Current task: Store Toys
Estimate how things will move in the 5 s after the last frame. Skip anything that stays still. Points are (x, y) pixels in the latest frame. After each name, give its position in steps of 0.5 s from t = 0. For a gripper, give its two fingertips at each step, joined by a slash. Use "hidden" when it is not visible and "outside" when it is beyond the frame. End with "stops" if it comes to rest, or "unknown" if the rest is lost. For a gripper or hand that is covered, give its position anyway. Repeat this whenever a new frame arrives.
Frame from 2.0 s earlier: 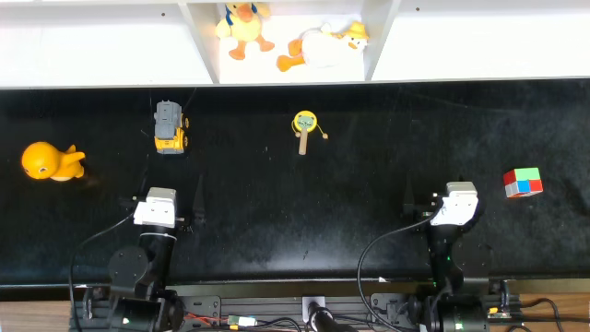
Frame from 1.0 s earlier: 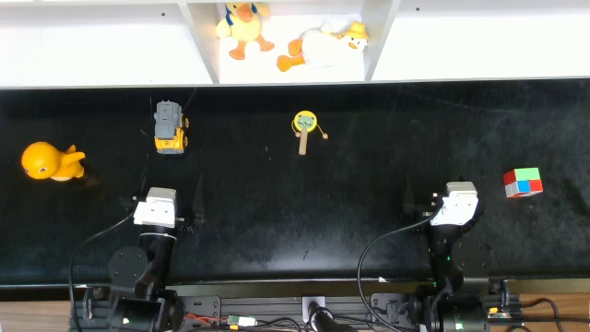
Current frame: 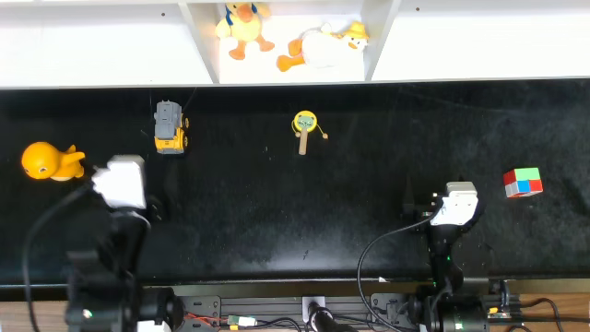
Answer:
orange toy dinosaur: (53, 162) (53, 162) (53, 162) (53, 162) (53, 162) (54, 160) (54, 121) (54, 82) (56, 70) (58, 64) (57, 61)
robot's left gripper: (117, 158)/(171, 158) (56, 128)/(109, 131) (27, 174)/(82, 176) (31, 177)/(80, 180) (22, 163)/(69, 165) (41, 156)/(49, 157) (50, 135)/(55, 135) (30, 72)/(35, 71) (42, 62)/(47, 61) (44, 60)/(49, 59) (43, 52)/(48, 51)

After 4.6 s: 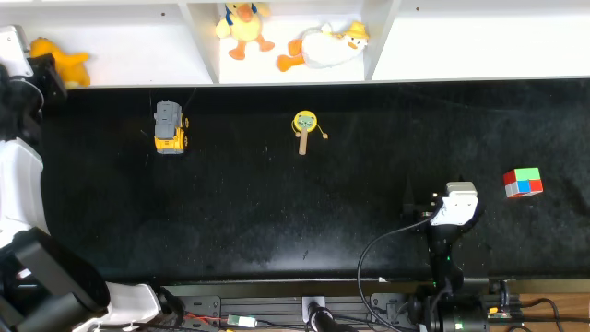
robot's left gripper: (45, 57)/(50, 56) (43, 52)/(48, 51) (42, 48)/(47, 47) (27, 49)/(64, 42) (26, 50)/(73, 41) (22, 44)/(71, 35) (21, 39)/(69, 31) (18, 35)/(67, 27) (24, 50)/(72, 40) (33, 60)/(81, 50) (43, 103)/(95, 93)

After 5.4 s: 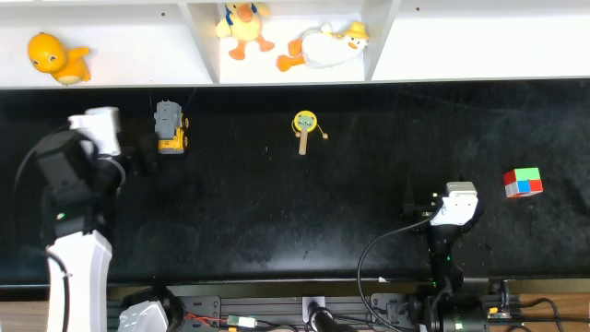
grey and yellow toy truck: (171, 127) (171, 127) (171, 127) (171, 133) (165, 137) (161, 117) (160, 83) (159, 55) stops
robot's left gripper: (112, 140)/(158, 135) (150, 141)/(191, 141) (154, 133)/(188, 133) (160, 127)/(179, 127) (149, 147)/(170, 146) (139, 87)/(162, 88) (144, 52)/(164, 53) (137, 61)/(176, 61) (119, 110)/(168, 110) (130, 133)/(187, 141) (146, 169)/(196, 175)

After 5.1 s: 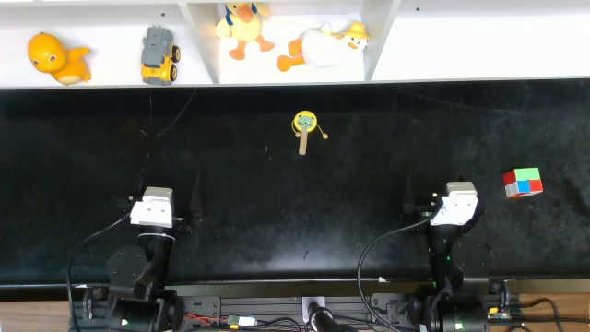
robot's right gripper: (409, 178)/(459, 176) (409, 178)/(459, 176) (411, 179)/(461, 179) (399, 163)/(452, 176) (327, 151)/(373, 162) (292, 163)/(334, 170) (284, 151)/(326, 159) (295, 144)/(335, 154) (311, 146)/(313, 146) (343, 152)/(347, 153) (406, 156)/(410, 156)

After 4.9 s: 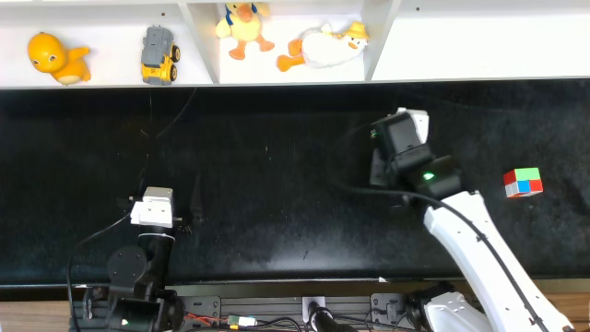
yellow rattle drum: hidden (420, 89) (406, 42) (411, 43) (416, 44) stops
robot's right gripper: (396, 162)/(400, 163) (424, 112)/(428, 111) (410, 70)/(414, 69) (408, 65)/(429, 61) (387, 100)/(433, 89) (466, 179)/(519, 192) (507, 208)/(564, 222) (535, 218)/outside (525, 215)/(574, 211) (495, 186)/(539, 179) (508, 184)/(536, 181)

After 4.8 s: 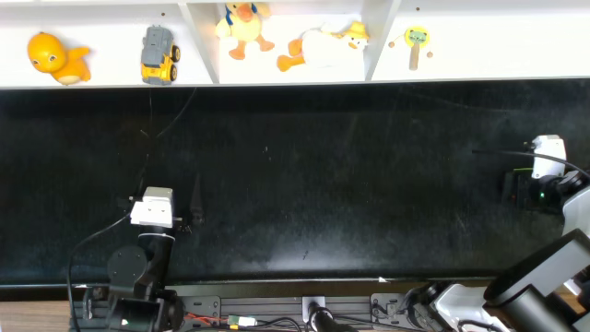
colourful puzzle cube: (523, 183) (523, 180) (536, 129) (525, 73) (513, 58) stops
robot's right gripper: (501, 183)/(540, 179) (511, 184)/(533, 183) (539, 118)/(566, 115) (512, 69)/(536, 64) (500, 59)/(530, 53) (487, 63)/(533, 54) (475, 114)/(525, 108) (420, 120)/(475, 116) (429, 159)/(483, 166) (418, 175)/(469, 179) (416, 173)/(467, 175)

